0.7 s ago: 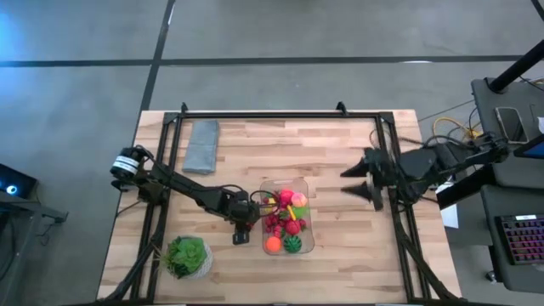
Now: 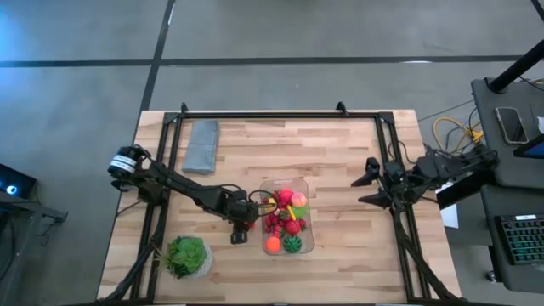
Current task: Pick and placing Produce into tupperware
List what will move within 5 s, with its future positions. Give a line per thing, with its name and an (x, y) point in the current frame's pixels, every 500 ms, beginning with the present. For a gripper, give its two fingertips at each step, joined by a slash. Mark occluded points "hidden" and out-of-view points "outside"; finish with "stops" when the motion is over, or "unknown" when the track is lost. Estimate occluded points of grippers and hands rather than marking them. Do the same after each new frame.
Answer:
robot's left gripper: (249, 219)/(250, 228) (252, 220)/(252, 228) (252, 220)/(252, 228) (253, 220)/(253, 225) (263, 209)/(263, 215) (284, 204)/(283, 218) (268, 193)/(268, 209) (232, 186)/(231, 201) (214, 169)/(215, 186) (211, 185)/(206, 199) (216, 186)/(213, 201)
robot's right gripper: (357, 199)/(350, 185) (359, 200)/(352, 187) (346, 190)/(346, 177) stops

